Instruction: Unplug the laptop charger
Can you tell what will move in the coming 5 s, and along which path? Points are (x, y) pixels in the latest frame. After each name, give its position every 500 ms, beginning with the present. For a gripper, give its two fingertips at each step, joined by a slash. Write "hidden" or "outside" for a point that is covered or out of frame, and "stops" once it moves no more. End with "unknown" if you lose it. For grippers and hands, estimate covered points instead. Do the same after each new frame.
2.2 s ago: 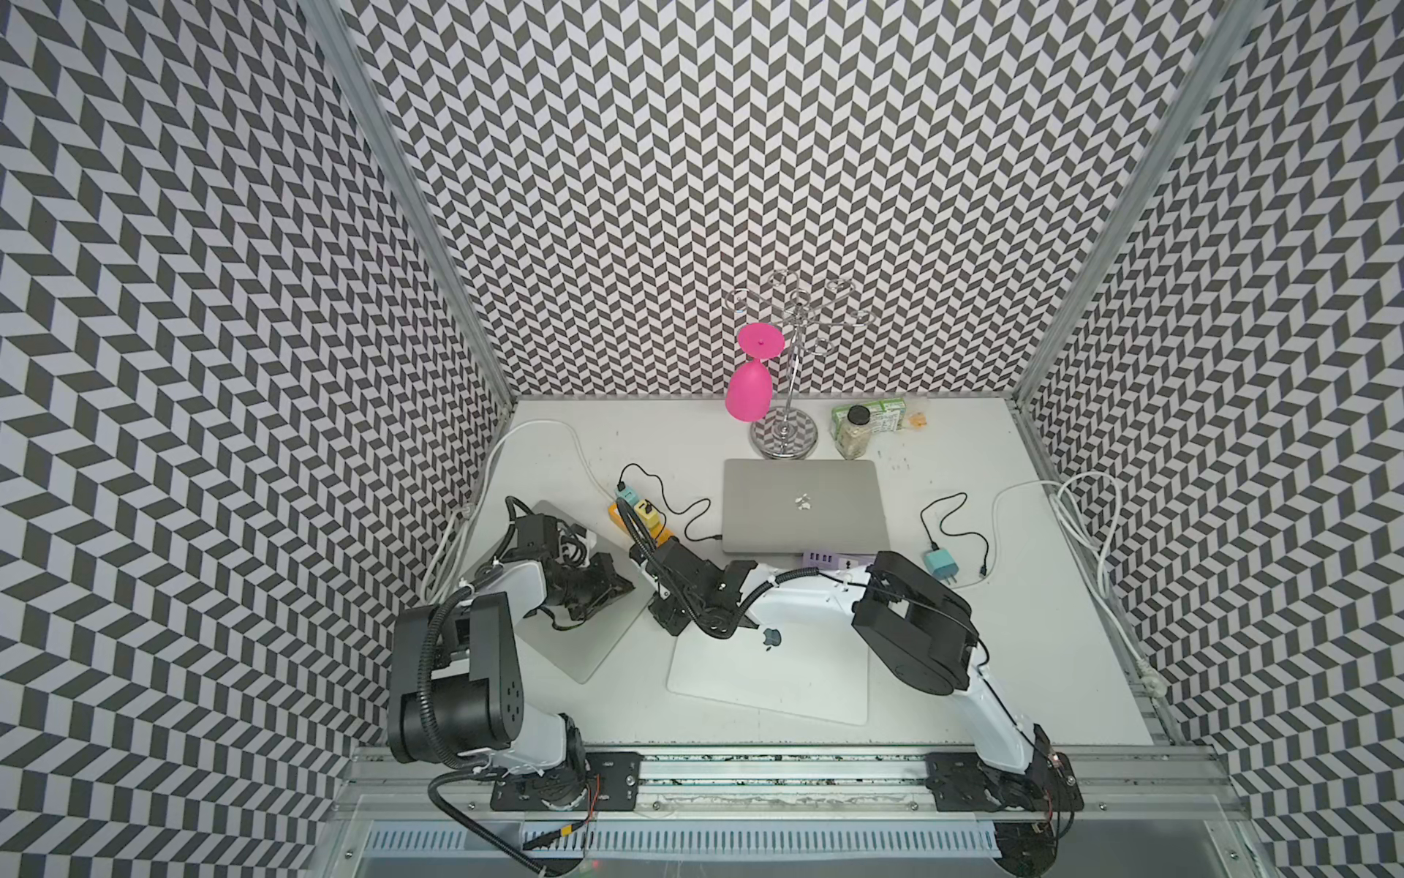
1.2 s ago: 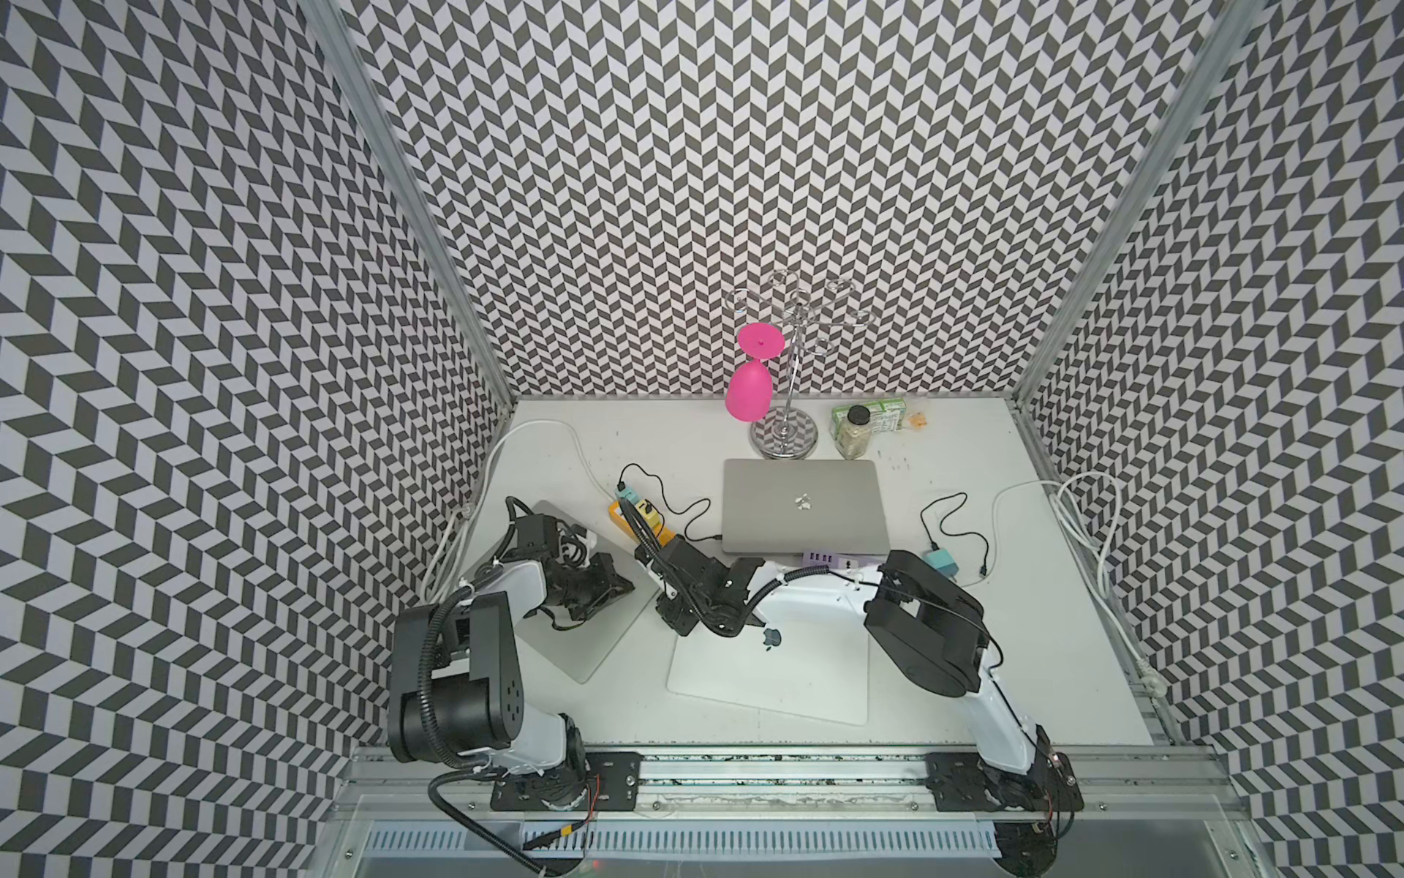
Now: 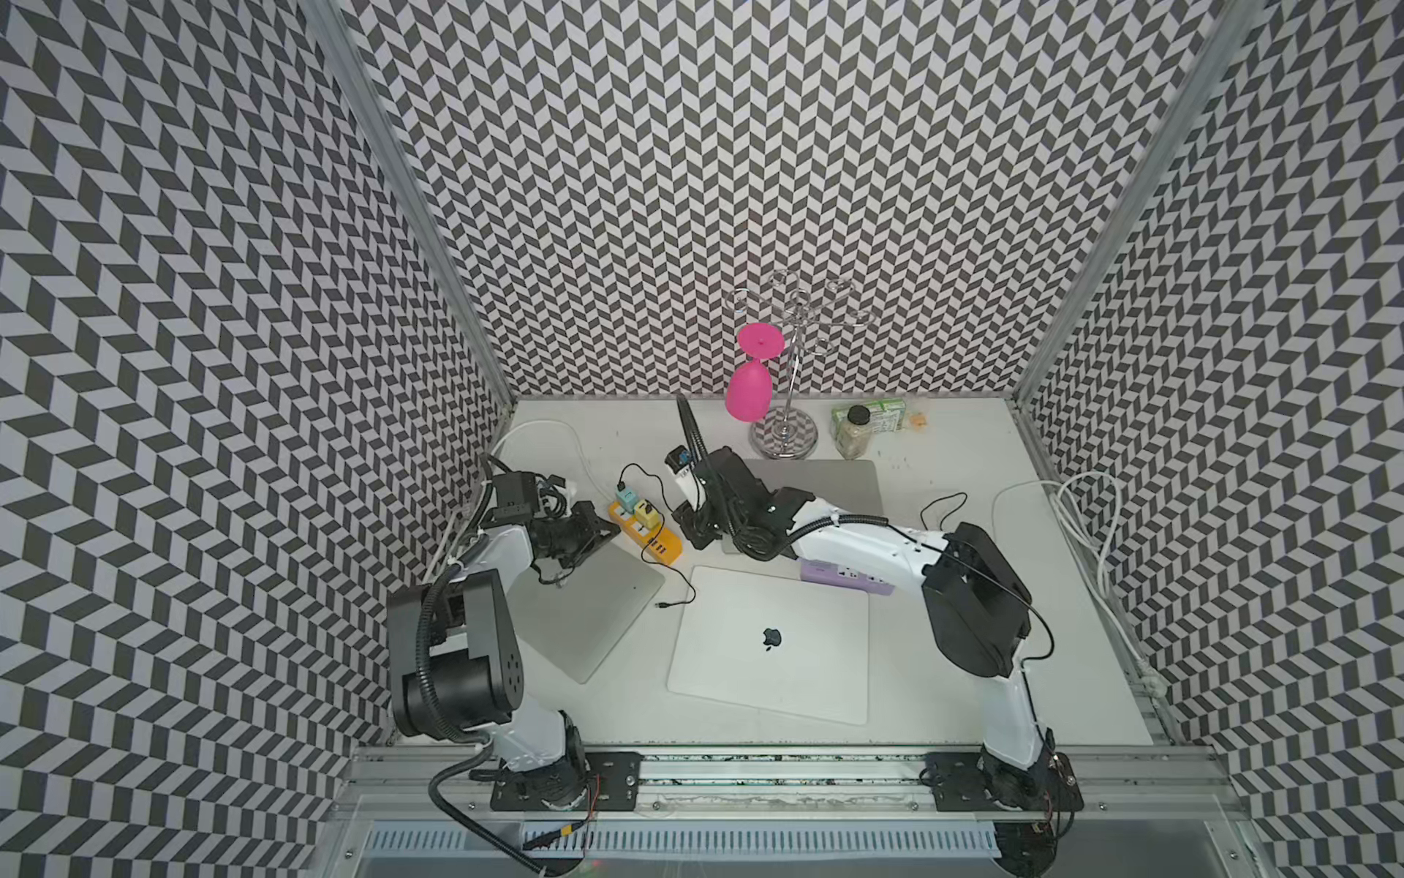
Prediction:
right gripper: (682, 529)/(698, 547) (654, 551)/(678, 569) (643, 542)/(665, 560) (638, 528)/(659, 547) stops

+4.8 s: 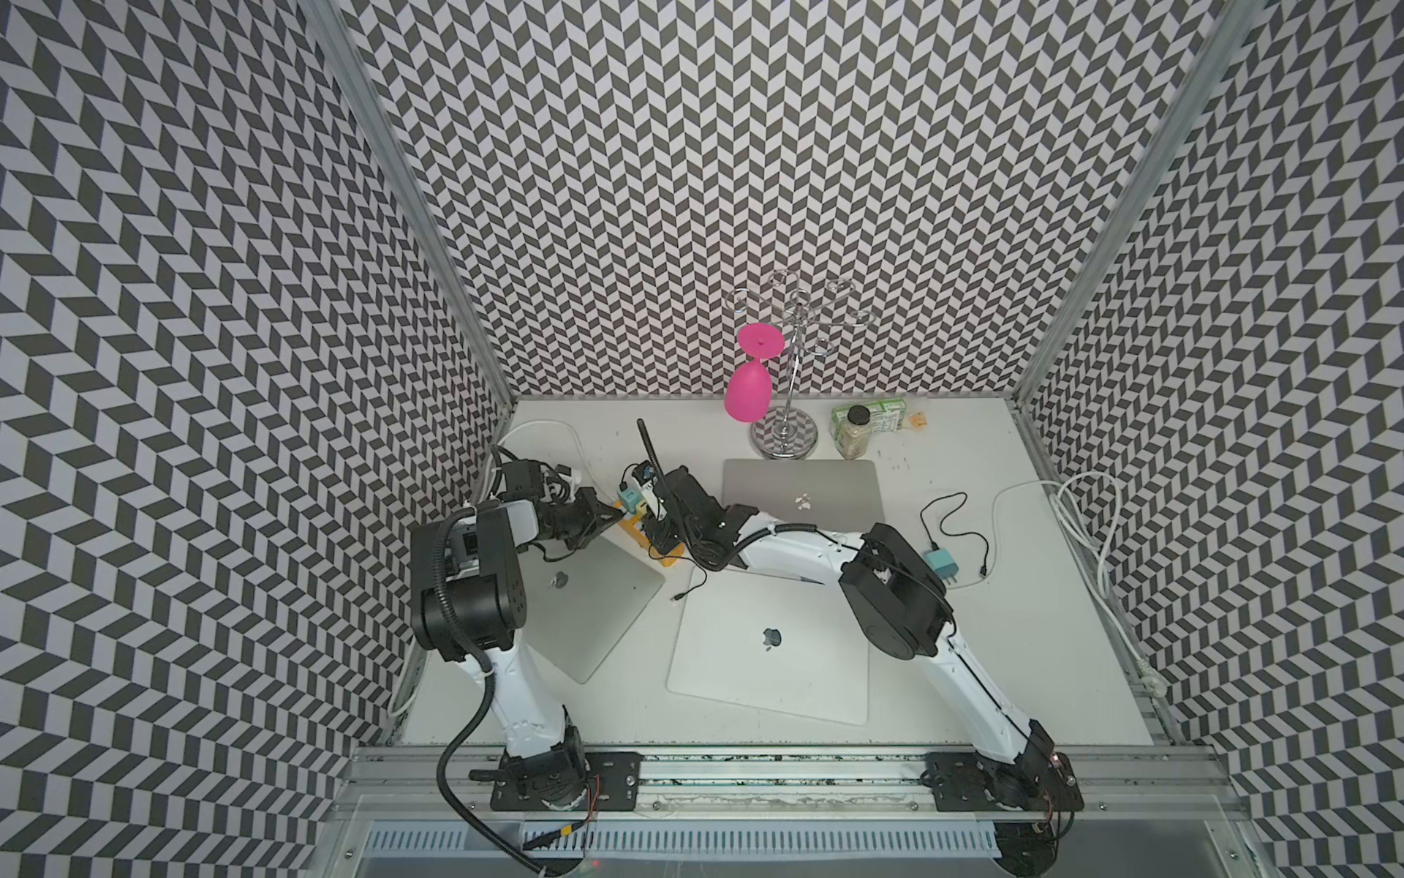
yellow charger: (649, 520) (649, 520) (650, 519) (652, 504) (656, 491) (662, 449) (688, 464) (680, 478) (680, 496) stops
black cable of yellow charger: (684, 566) (684, 566) (685, 566) (687, 559) (689, 550) (694, 512) (708, 516) stops
right gripper: (643, 522)/(654, 538) (645, 520)/(656, 538) (645, 519)/(656, 537) (652, 507)/(663, 524) (656, 497)/(667, 510) (660, 455)/(671, 466) (686, 468)/(697, 477) (678, 482)/(689, 488) (677, 500)/(691, 505) (672, 498)/(693, 509) (680, 474)/(699, 489)

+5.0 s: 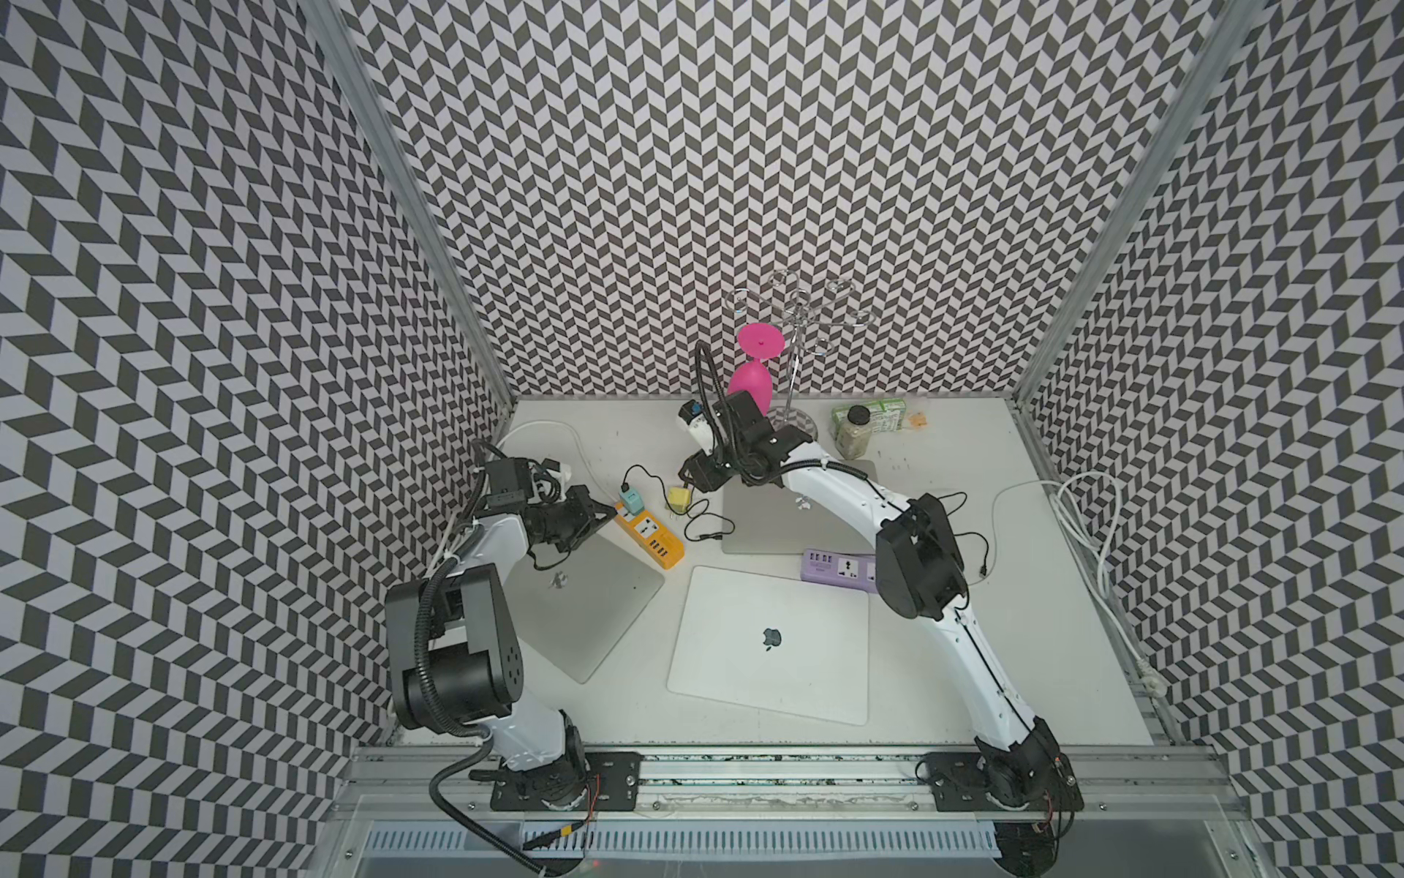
black cable of yellow charger: (706, 518) (706, 501) (706, 496) (706, 496) (706, 496) (706, 496) (703, 493) (698, 485) (682, 454) (667, 461) (682, 476)
right gripper: (680, 472)/(700, 487) (708, 488)/(726, 503) (719, 503)/(736, 517) (724, 518)/(739, 531) (726, 510)/(737, 523) (728, 513)/(735, 522) (726, 510)/(733, 519) (721, 502)/(727, 510) (695, 461)/(702, 468) (682, 472)/(691, 481) (689, 459)/(704, 481)

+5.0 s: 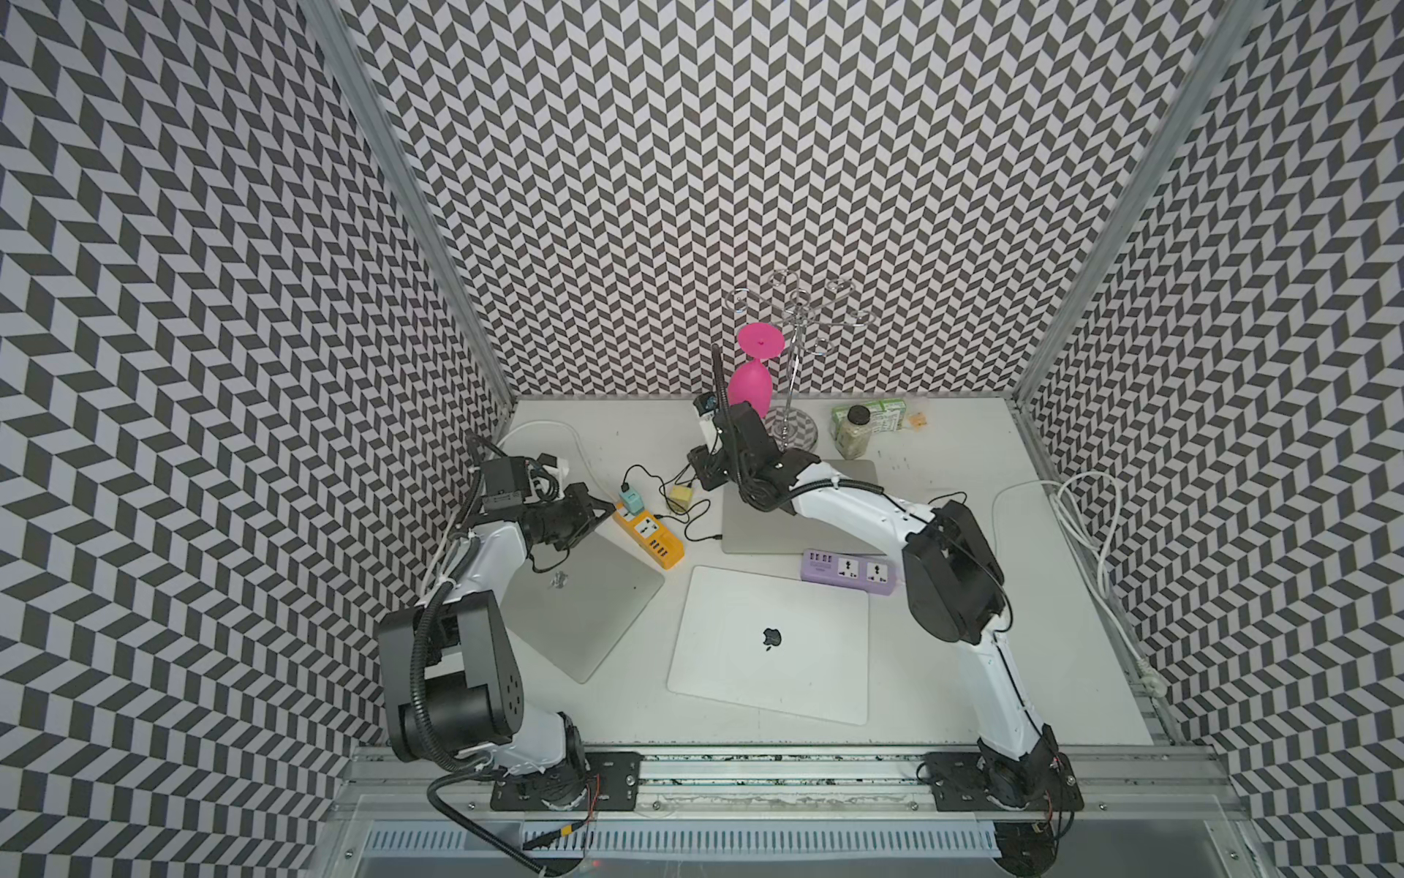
left gripper: (614, 505)/(610, 511) (616, 479)/(614, 487) (660, 494)/(653, 503) (692, 519)/(681, 526) (715, 536)/(702, 543) stops
right gripper: (689, 459)/(704, 481) (713, 470)/(733, 498) (737, 488)/(753, 512) (744, 501)/(757, 518) (749, 513)/(759, 525) (752, 522)/(760, 530) stops

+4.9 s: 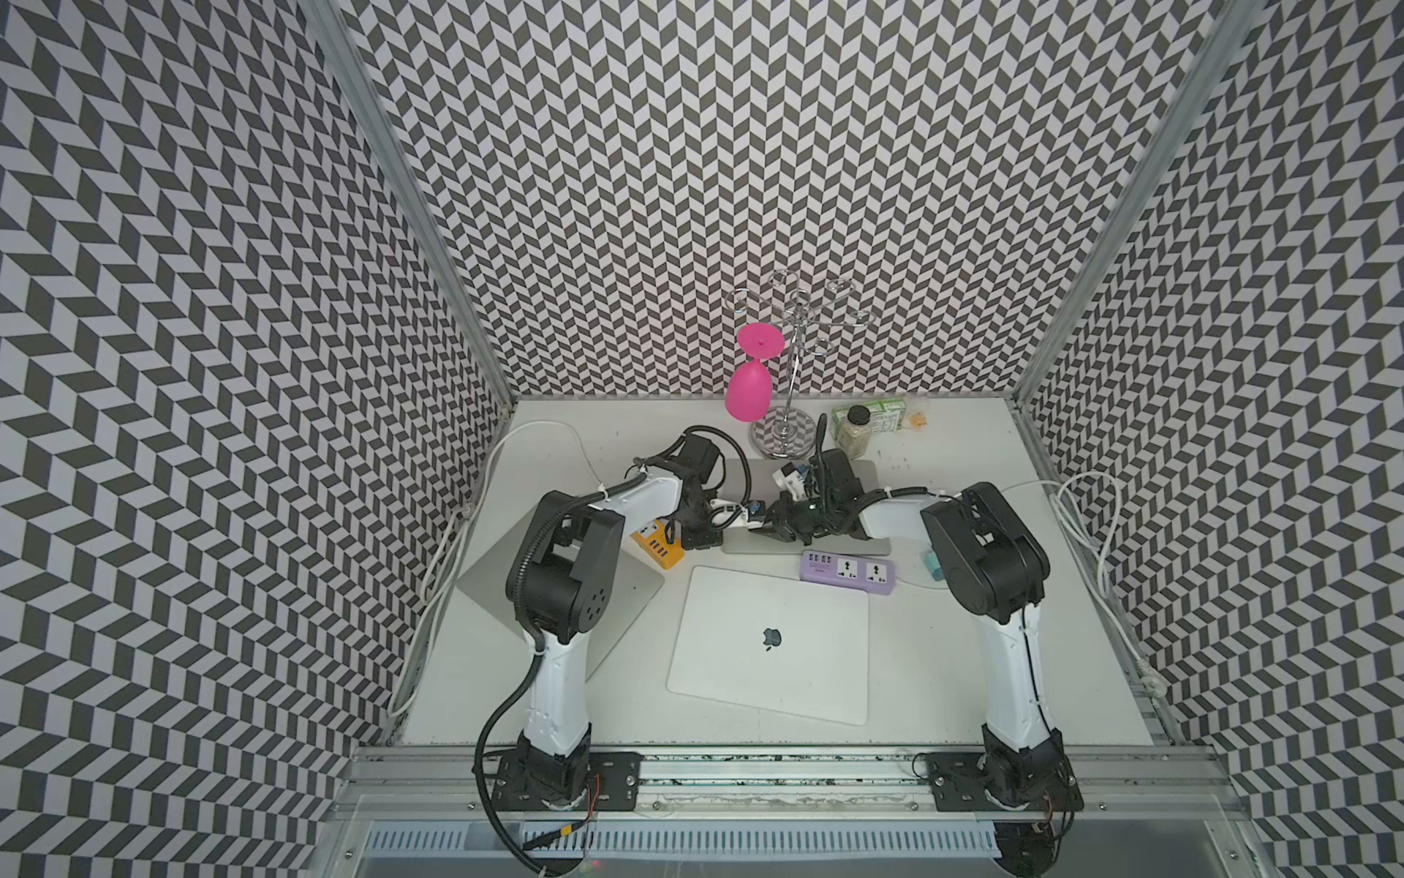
left gripper: (720, 538)/(711, 547) (720, 538)/(712, 546) (720, 538)/(715, 545) (720, 538)/(715, 544) (720, 538)/(715, 544) (720, 538)/(715, 544) (711, 536)/(706, 542) (713, 531)/(702, 540) (715, 503)/(695, 514) (673, 461)/(656, 487) (627, 518)/(608, 555)
right gripper: (748, 525)/(755, 531) (748, 525)/(755, 531) (748, 525)/(755, 531) (748, 525)/(755, 531) (748, 525)/(755, 531) (748, 525)/(755, 531) (748, 525)/(755, 531) (748, 525)/(755, 531) (759, 518)/(766, 525) (735, 514)/(741, 520) (702, 518)/(709, 527)

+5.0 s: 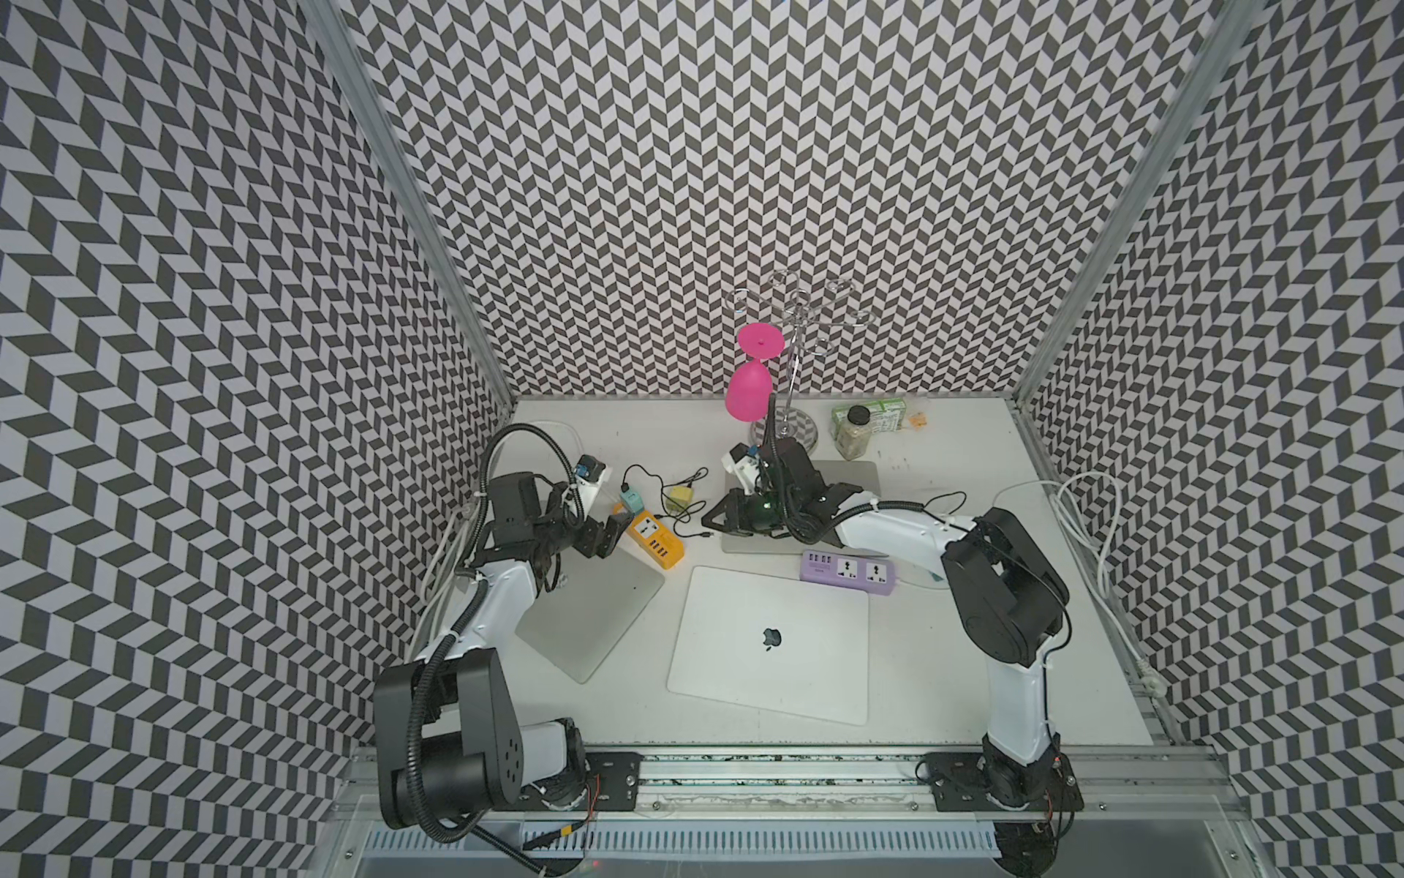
left gripper: (627, 518)/(608, 555) (630, 522)/(606, 558) (629, 513)/(602, 546) (642, 512)/(612, 539) (643, 506)/(616, 528) (641, 501)/(616, 521) (641, 500)/(617, 519) (643, 499)/(622, 515) stops
right gripper: (702, 518)/(709, 527) (695, 525)/(702, 533) (690, 530)/(697, 539) (685, 536)/(692, 545) (674, 545)/(681, 552) (666, 549)/(673, 555) stops

